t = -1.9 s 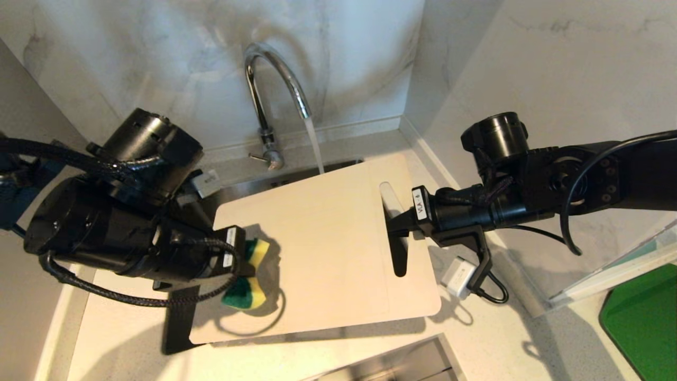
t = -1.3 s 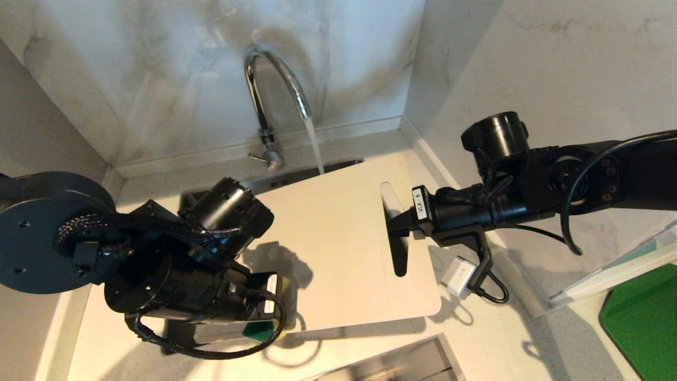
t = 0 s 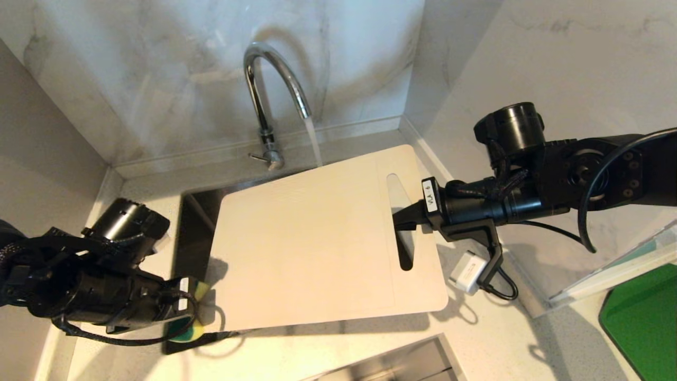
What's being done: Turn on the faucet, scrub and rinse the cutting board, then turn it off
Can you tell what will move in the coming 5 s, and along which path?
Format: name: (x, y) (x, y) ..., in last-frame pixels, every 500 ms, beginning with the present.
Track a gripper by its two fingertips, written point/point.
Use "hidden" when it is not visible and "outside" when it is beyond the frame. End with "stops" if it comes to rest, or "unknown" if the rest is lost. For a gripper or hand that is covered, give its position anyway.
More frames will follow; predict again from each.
white cutting board: (327, 243) (322, 249) (318, 251) (315, 262) (313, 274) (317, 280) (326, 285) (335, 289) (330, 288) (322, 285) (314, 283)
yellow and green sponge: (189, 312) (204, 274) (241, 254) (312, 247) (355, 236) (358, 237) (344, 243) (330, 250) (308, 238) (285, 222) (261, 206)
robot's left gripper: (187, 313)/(188, 313) (187, 272)/(189, 271) (237, 256)/(239, 256) (312, 252)/(314, 252) (358, 238)/(360, 237) (373, 227)/(375, 226) (361, 221)/(363, 221) (332, 248)/(334, 248) (279, 267)/(281, 267) (241, 256)/(242, 256) (263, 212)/(265, 211)
robot's right gripper: (386, 226)/(383, 224) (385, 231)/(382, 229) (383, 230)/(380, 228) (385, 241)/(382, 239) (385, 252)/(382, 250) stops

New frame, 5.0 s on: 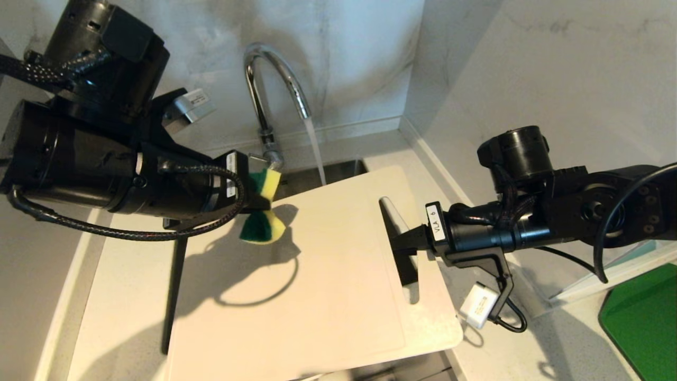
white cutting board: (314, 283) (312, 281) (312, 280) (313, 280) (317, 280) (328, 278) (339, 272) (333, 271) (321, 271) stops
yellow and green sponge: (261, 206) (352, 256) (369, 265) (381, 270) (381, 284) (367, 300) (332, 304) (266, 299) (219, 292) (202, 285) (205, 276)
robot's left gripper: (263, 212)/(265, 211) (356, 258)/(358, 257) (380, 285)/(382, 284) (384, 272)/(386, 272) (387, 293)/(389, 293) (369, 303)/(371, 303) (328, 308)/(330, 308) (263, 303)/(264, 302) (211, 296)/(212, 296) (186, 291)/(188, 291) (209, 278)/(210, 278)
robot's right gripper: (382, 250)/(380, 248) (379, 251)/(377, 249) (379, 251)/(377, 250) (379, 249)/(377, 247) (385, 250)/(383, 248) (389, 247)/(387, 245) (390, 243)/(388, 242) stops

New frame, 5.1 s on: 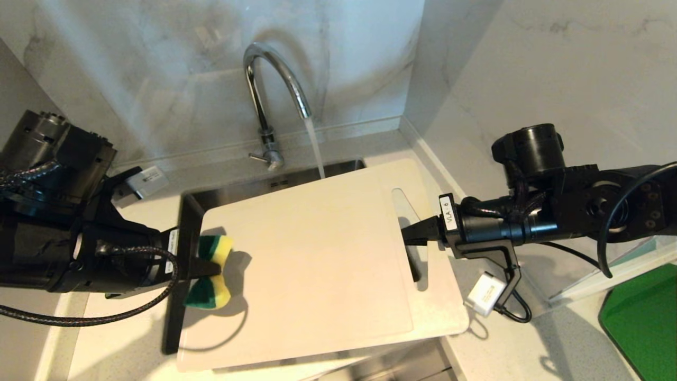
white cutting board: (325, 268) (327, 266) (335, 264) (342, 261) (348, 258) stops
yellow and green sponge: (209, 272) (217, 245) (237, 228) (243, 232) (250, 236) (229, 232) (178, 244) (103, 272) (53, 292) (25, 304) (8, 330)
robot's left gripper: (212, 276)/(213, 276) (220, 250)/(222, 249) (239, 233)/(241, 232) (249, 237)/(251, 237) (252, 241)/(254, 241) (233, 241)/(234, 241) (189, 246)/(191, 246) (91, 281)/(93, 281) (55, 287)/(57, 287) (28, 310)/(30, 310) outside
robot's right gripper: (393, 240)/(391, 238) (397, 239)/(395, 237) (402, 240)/(401, 238) (412, 240)/(410, 238) (414, 238)/(412, 236) stops

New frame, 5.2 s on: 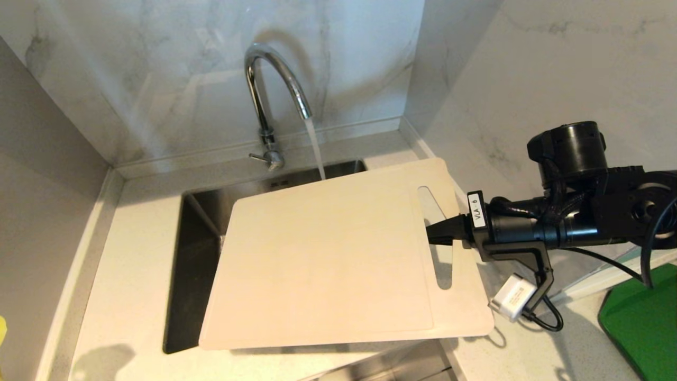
white cutting board: (348, 259) (348, 263) (349, 264) (349, 264) (350, 266) (351, 265) (354, 260) (360, 252) (374, 244) (379, 243) (392, 247)
robot's right gripper: (417, 238)/(416, 236) (421, 240)/(419, 237) (422, 243)/(420, 241) (422, 243)/(420, 241) (424, 244)/(422, 241) (425, 244)/(423, 241) (425, 243)/(424, 240) (433, 236)/(431, 233) (445, 232)/(443, 229) (451, 230)/(450, 226) (455, 237)/(454, 233)

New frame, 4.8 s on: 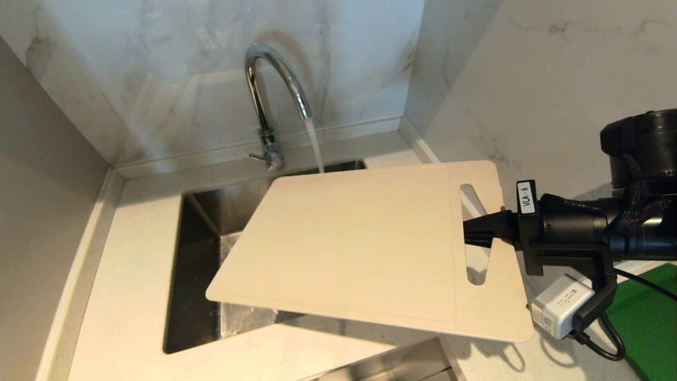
white cutting board: (382, 248) (408, 247) (435, 246) (450, 258) (458, 280) (465, 300) (455, 311) (428, 345) (417, 343) (407, 342) (398, 341)
robot's right gripper: (453, 235)/(451, 231) (485, 250)/(483, 245) (506, 249)/(505, 243) (518, 277)/(517, 272) (557, 272)/(556, 271) (572, 271)/(572, 269) (567, 290)/(567, 288) outside outside outside outside

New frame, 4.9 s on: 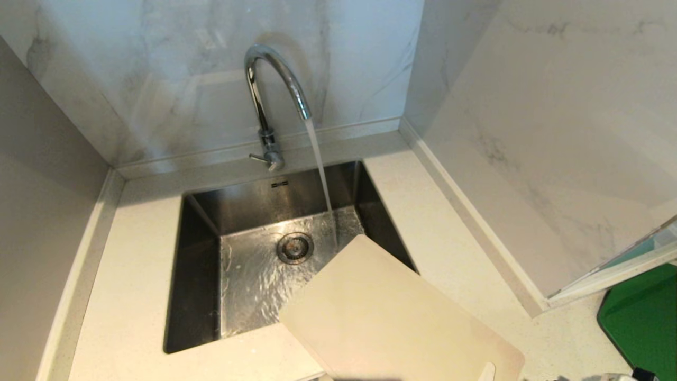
robot's right gripper: outside (561, 354)/(562, 353) (582, 312)/(583, 312) (610, 314)/(611, 314) (652, 371)/(653, 371) outside outside outside outside outside outside

